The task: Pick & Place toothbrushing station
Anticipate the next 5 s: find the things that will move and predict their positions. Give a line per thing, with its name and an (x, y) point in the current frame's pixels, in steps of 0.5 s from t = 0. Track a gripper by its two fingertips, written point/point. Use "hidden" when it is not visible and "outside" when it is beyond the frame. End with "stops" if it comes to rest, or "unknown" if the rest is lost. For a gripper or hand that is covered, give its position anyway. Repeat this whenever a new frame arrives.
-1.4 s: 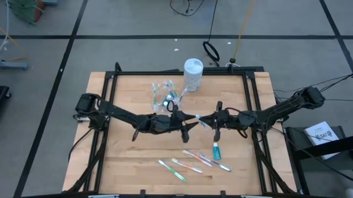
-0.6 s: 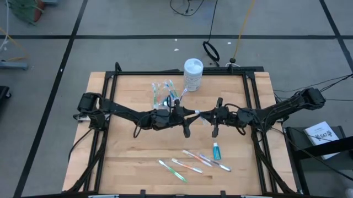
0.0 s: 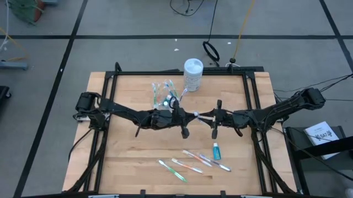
light blue and white toothbrush: (199, 119) (182, 109) (165, 99) (155, 94) stops
robot's left gripper: (197, 115)/(197, 115) (168, 95)/(168, 95) (153, 93)/(154, 93) (153, 99)/(155, 100) (153, 96)/(156, 98) (151, 90)/(158, 93) (165, 104)/(170, 110) (179, 130)/(180, 138) (177, 153)/(174, 162) (178, 167)/(174, 176) (171, 164)/(168, 172)
robot's right gripper: (199, 117)/(200, 114) (200, 120)/(201, 116) (200, 121)/(201, 116) (200, 119)/(201, 115) (200, 116)/(201, 112) (200, 116)/(201, 112) (202, 125)/(202, 121) stops

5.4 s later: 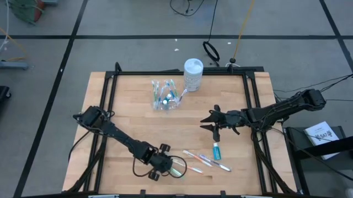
green and white toothbrush: (172, 170) (181, 153) (190, 137) (191, 137) (191, 137) (191, 136) (190, 135) (190, 130) (191, 118) (191, 106) (185, 97)
robot's left gripper: (167, 163)/(166, 166) (179, 150)/(179, 151) (189, 134)/(188, 134) (190, 134)/(189, 135) (194, 130)/(192, 130) (192, 130)/(191, 131) (191, 127)/(189, 132) (187, 123)/(188, 131) (179, 126)/(182, 135) (156, 132)/(160, 141) (158, 124)/(163, 133)
robot's right gripper: (200, 125)/(201, 121) (199, 124)/(199, 120) (193, 138)/(193, 135) (192, 137)/(191, 134) (192, 136)/(191, 135) (192, 135)/(192, 135) (191, 131)/(191, 131) (193, 136)/(193, 136) (191, 133)/(191, 133) (190, 120)/(190, 120) (189, 91)/(189, 91)

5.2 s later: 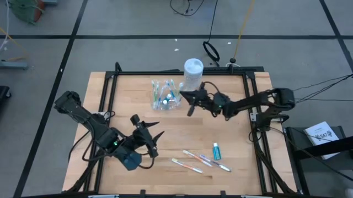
teal toothpaste tube: (217, 152) (217, 152) (217, 152) (217, 152) (217, 152) (217, 152) (217, 152) (217, 153) (216, 152) (210, 147) (204, 141)
robot's left gripper: (160, 122)/(165, 130) (164, 120)/(168, 129) (164, 121)/(168, 129) (165, 125)/(168, 134) (165, 131)/(168, 140) (165, 132)/(168, 141) (165, 130)/(168, 139) stops
robot's right gripper: (181, 91)/(181, 91) (180, 92)/(180, 92) (179, 98)/(179, 98) (178, 100)/(180, 98) (194, 111)/(196, 107) (217, 132)/(219, 129) (216, 143)/(218, 141) (215, 147)/(217, 145) (212, 148)/(214, 145) (209, 151)/(210, 149) (208, 152)/(208, 150)

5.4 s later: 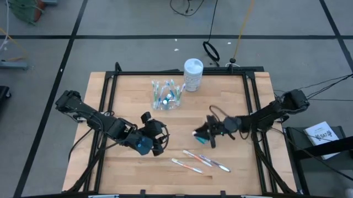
teal toothpaste tube: (200, 137) (200, 136) (200, 135) (199, 134) (199, 133) (200, 133) (199, 132) (199, 131) (198, 130) stops
robot's left gripper: (167, 126)/(170, 134) (182, 123)/(185, 131) (192, 123)/(194, 131) (191, 126)/(195, 132) (192, 128)/(196, 133) (193, 129)/(197, 134) (190, 128)/(194, 134) (189, 129)/(193, 134) (192, 126)/(197, 131) (197, 123)/(201, 129) (198, 125)/(200, 128)
robot's right gripper: (194, 135)/(194, 132) (193, 130)/(192, 127) (194, 133)/(193, 130) (193, 131)/(193, 129) (193, 129)/(192, 127) (193, 130)/(193, 127) (193, 129)/(193, 126) (193, 128)/(193, 126) (192, 126)/(192, 123) stops

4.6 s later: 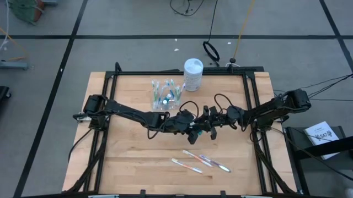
robot's left gripper: (197, 123)/(202, 129) (198, 125)/(199, 128) (195, 125)/(198, 128) (192, 126)/(194, 129) (180, 114)/(183, 117) (169, 97)/(172, 100) (168, 95)/(172, 97) (169, 98)/(172, 100) (169, 96)/(172, 99) (167, 96)/(173, 100) (169, 98)/(174, 103)

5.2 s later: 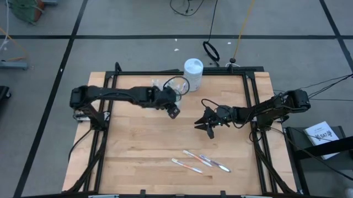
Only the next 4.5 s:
orange and white toothbrush: (187, 166) (187, 166) (187, 166) (187, 165) (183, 158) (168, 131) (153, 103) (154, 97) (159, 97) (160, 96)
robot's left gripper: (171, 100)/(176, 106) (181, 131)/(183, 140) (177, 159)/(176, 168) (176, 156)/(176, 164) (176, 156)/(176, 157) (162, 122)/(162, 122) (145, 89)/(145, 90) (145, 91)/(145, 91) (154, 91)/(152, 92) (155, 96)/(150, 101)

